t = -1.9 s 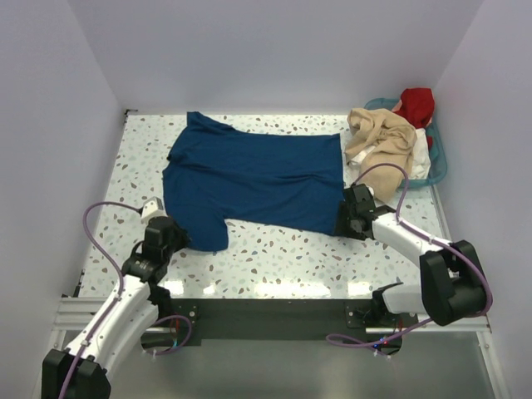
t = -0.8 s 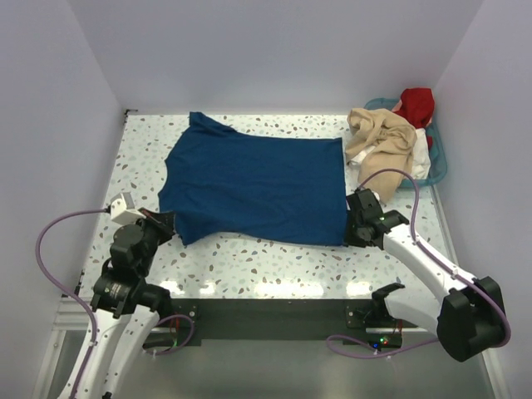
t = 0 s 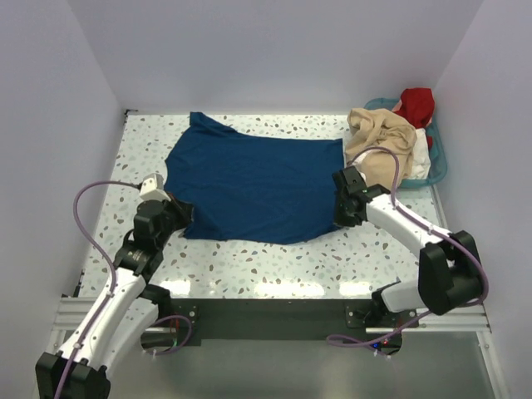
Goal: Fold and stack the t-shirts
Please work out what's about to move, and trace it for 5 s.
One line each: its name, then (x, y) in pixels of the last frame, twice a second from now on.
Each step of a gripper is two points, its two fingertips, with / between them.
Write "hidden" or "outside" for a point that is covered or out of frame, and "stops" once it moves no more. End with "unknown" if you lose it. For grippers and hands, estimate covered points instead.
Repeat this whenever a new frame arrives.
navy blue t-shirt: (251, 186) (252, 177) (251, 172) (250, 172) (249, 171) (250, 171) (250, 171) (250, 171) (250, 171) (252, 174) (252, 183)
robot's left gripper: (191, 204)/(191, 204) (192, 181)/(192, 181) (184, 165)/(184, 165) (184, 153)/(184, 153) (174, 145)/(193, 138) (172, 184)/(193, 177) (163, 196)/(182, 187) (164, 198)/(182, 189) (164, 209)/(178, 197) (163, 201)/(170, 194) (165, 203)/(165, 203)
robot's right gripper: (339, 224)/(339, 224) (340, 198)/(340, 198) (343, 184)/(343, 184) (341, 182)/(341, 182) (330, 179)/(349, 182) (335, 203)/(353, 206) (338, 205)/(352, 208) (341, 209)/(344, 209) (341, 208)/(341, 208) (346, 217)/(346, 217) (349, 224)/(349, 224)

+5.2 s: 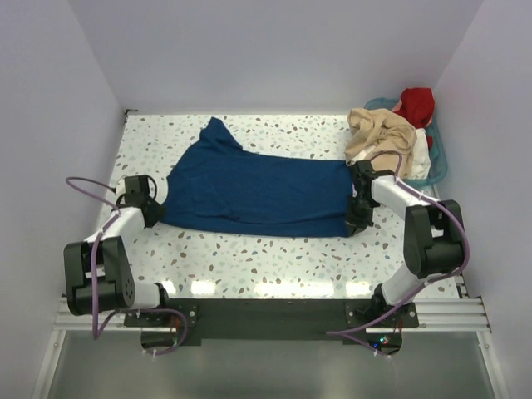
navy blue t-shirt: (251, 190) (248, 202) stops
robot's left gripper: (158, 216)/(158, 216) (148, 236)/(152, 232) (140, 228)/(154, 214) (171, 233)/(184, 224) (179, 232)/(188, 225) (187, 233)/(193, 229) (192, 229)/(195, 227) (191, 229)/(195, 227) (192, 228)/(193, 227) (197, 218)/(197, 218) (212, 195)/(212, 195)
robot's right gripper: (351, 235)/(351, 235) (342, 247)/(350, 249) (337, 231)/(353, 234) (335, 225)/(349, 228) (336, 222)/(348, 225) (336, 222)/(347, 224) (337, 222)/(347, 224) (337, 224)/(347, 226) (337, 225)/(347, 227) (341, 224)/(343, 225) (342, 221)/(343, 221)

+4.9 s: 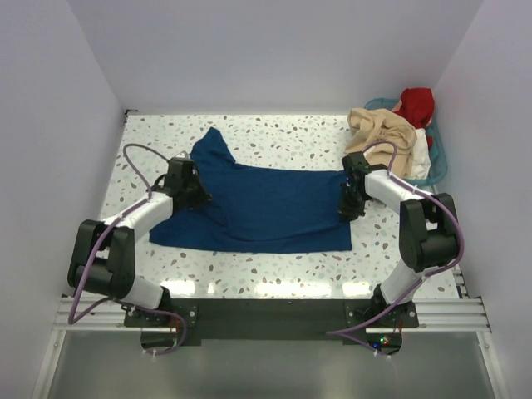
robot's left gripper: (210, 198)/(210, 198) (229, 185)/(229, 185) (242, 187)/(243, 187) (221, 184)/(240, 179) (182, 236)/(205, 226) (174, 237)/(197, 226) (176, 236)/(198, 224) (176, 239)/(198, 227) (175, 241)/(198, 228) (175, 233)/(198, 221) (174, 230)/(198, 217)
robot's right gripper: (342, 221)/(343, 221) (343, 221)/(344, 221) (344, 221)/(344, 221) (344, 221)/(344, 221) (344, 213)/(345, 213) (348, 215)/(351, 216) (330, 210)/(344, 213) (316, 228)/(328, 230) (313, 209)/(325, 210) (317, 213)/(330, 214) (324, 237)/(337, 238)

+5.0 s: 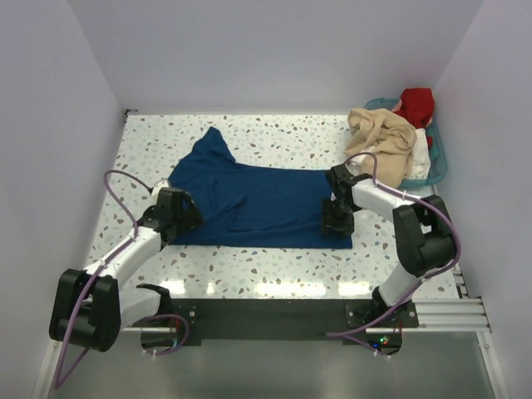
navy blue t-shirt: (248, 202) (249, 204) (253, 212) (256, 220) (258, 225) stops
robot's left gripper: (174, 230)/(198, 218) (173, 231)/(196, 219) (173, 229)/(195, 214) (169, 228)/(193, 215) (198, 196)/(220, 191) (213, 187)/(230, 184) (216, 189)/(230, 186) (222, 189)/(227, 188) (222, 186)/(222, 186) (215, 178)/(215, 178) (211, 175)/(211, 175)
robot's right gripper: (324, 237)/(337, 238) (325, 242)/(338, 244) (327, 264)/(341, 266) (327, 268)/(343, 270) (303, 218)/(317, 221) (253, 216)/(264, 218) (247, 211)/(258, 213) (248, 216)/(254, 217) (248, 215)/(248, 215) (245, 206)/(245, 206) (243, 194)/(243, 194)

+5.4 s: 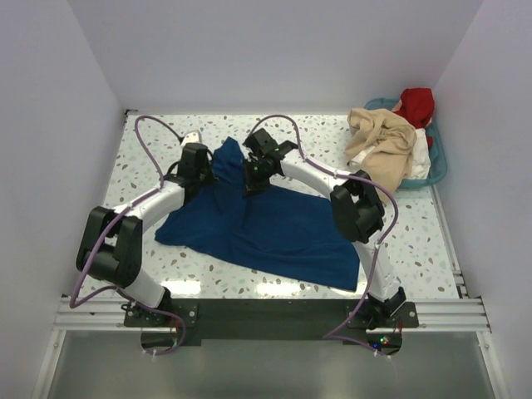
navy blue t-shirt: (258, 224) (258, 224) (258, 224) (256, 225) (256, 225) (256, 225) (257, 226) (251, 234) (245, 241) stops
robot's left gripper: (207, 175)/(212, 174) (187, 190)/(211, 182) (179, 234)/(202, 221) (173, 231)/(195, 216) (168, 234)/(191, 219) (185, 206)/(208, 196) (198, 217)/(219, 204) (189, 239)/(208, 221) (180, 251)/(199, 231) (179, 209)/(203, 194) (183, 201)/(207, 188)
robot's right gripper: (244, 197)/(246, 197) (252, 206)/(268, 205) (287, 240)/(304, 238) (302, 257)/(320, 254) (305, 254)/(324, 252) (301, 233)/(321, 230) (300, 242)/(320, 240) (300, 244)/(319, 241) (299, 244)/(319, 241) (343, 196)/(355, 198) (342, 197)/(352, 199)

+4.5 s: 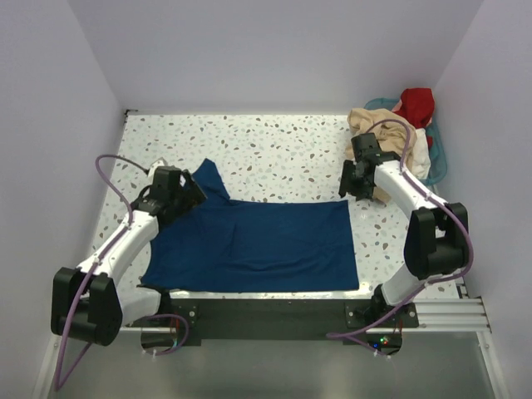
navy blue t-shirt: (244, 242) (244, 242) (244, 242) (244, 242) (244, 242) (244, 242) (245, 239) (246, 227) (246, 213) (247, 216) (248, 222)
robot's left gripper: (179, 211)/(202, 196) (183, 201)/(207, 188) (188, 184)/(213, 173) (195, 156)/(212, 149) (201, 161)/(215, 156) (204, 160)/(209, 159) (210, 160)/(210, 160) (207, 139)/(207, 139) (209, 130)/(209, 130) (194, 165)/(194, 165) (181, 190)/(181, 190)
robot's right gripper: (342, 197)/(355, 199) (342, 197)/(352, 199) (344, 203)/(348, 204) (345, 204)/(346, 204) (345, 204)/(346, 204) (345, 204)/(345, 204) (344, 204)/(344, 204) (342, 185)/(342, 185) (341, 166)/(341, 166) (346, 179)/(346, 179) (349, 194)/(349, 194)

